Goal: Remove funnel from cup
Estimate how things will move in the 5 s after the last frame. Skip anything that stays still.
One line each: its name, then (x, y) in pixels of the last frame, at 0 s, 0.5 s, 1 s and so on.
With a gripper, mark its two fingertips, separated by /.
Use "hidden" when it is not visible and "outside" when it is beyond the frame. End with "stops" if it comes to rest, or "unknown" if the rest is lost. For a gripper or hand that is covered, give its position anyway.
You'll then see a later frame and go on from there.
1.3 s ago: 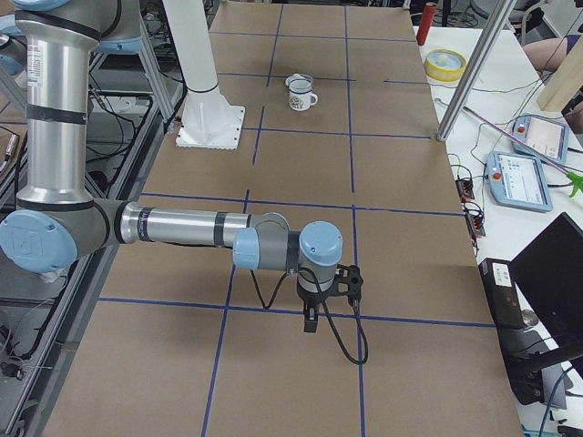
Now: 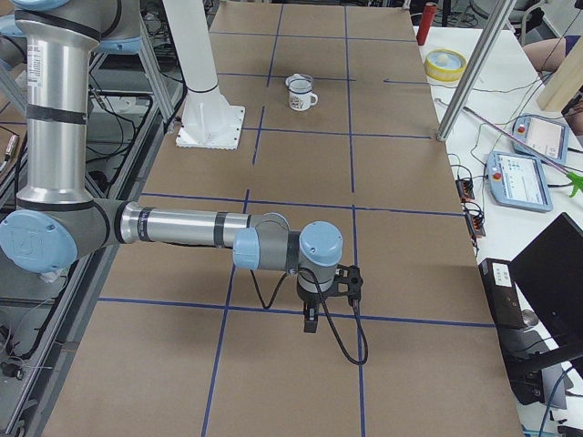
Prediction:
clear glass funnel: (301, 88) (301, 88) (301, 88) (301, 88) (301, 88) (301, 88) (299, 86) (310, 83) (328, 78) (346, 73) (361, 76)
robot's left gripper: outside/(330, 3) (333, 25)/(339, 30) (320, 62)/(330, 69) (306, 80)/(315, 89) (302, 86)/(310, 96) (303, 91)/(307, 96) (304, 93)/(304, 93) (302, 85)/(302, 85) (318, 66)/(318, 66) (353, 69)/(353, 69) (380, 81)/(381, 81)

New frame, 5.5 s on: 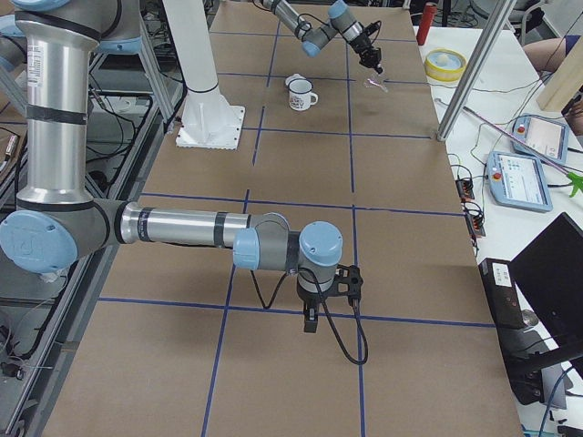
clear glass funnel: (376, 80) (370, 86) (365, 92) stops
robot's left gripper: (378, 76)/(379, 76) (371, 84)/(371, 83) (368, 88)/(368, 88) (363, 88)/(372, 84) (353, 73)/(363, 70) (328, 51)/(337, 51) (313, 50)/(322, 56) (307, 59)/(316, 67) (305, 69)/(313, 78) (298, 74)/(306, 83) (289, 72)/(297, 81)

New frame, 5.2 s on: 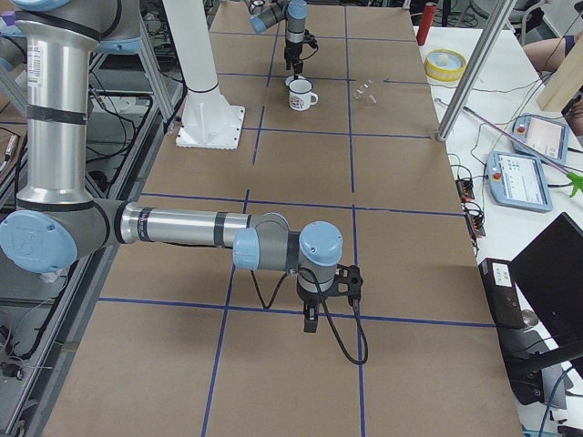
white lid with knob: (296, 81) (296, 81) (297, 81) (297, 80) (301, 74) (305, 68) (306, 68) (304, 74) (303, 80) stops
robot's left gripper: (287, 73)/(293, 82) (287, 76)/(293, 84) (290, 78)/(296, 84) (293, 79)/(296, 83) (294, 77)/(297, 80) (299, 62)/(303, 65) (303, 65)/(307, 69) (302, 75)/(306, 79) (299, 77)/(303, 81) stops

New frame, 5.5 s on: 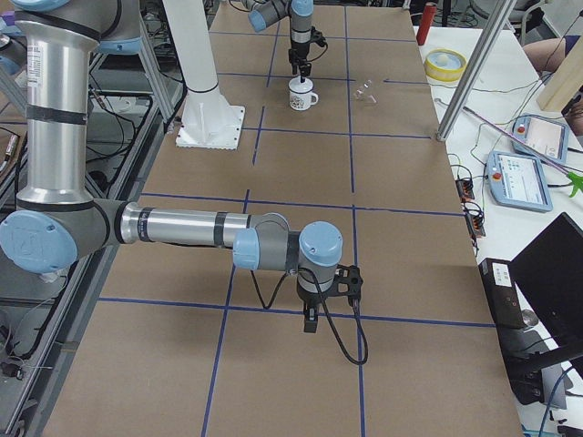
robot's left gripper: (294, 78)/(300, 85) (293, 73)/(303, 84) (313, 55)/(321, 65) (335, 18)/(338, 27) outside outside outside outside stops

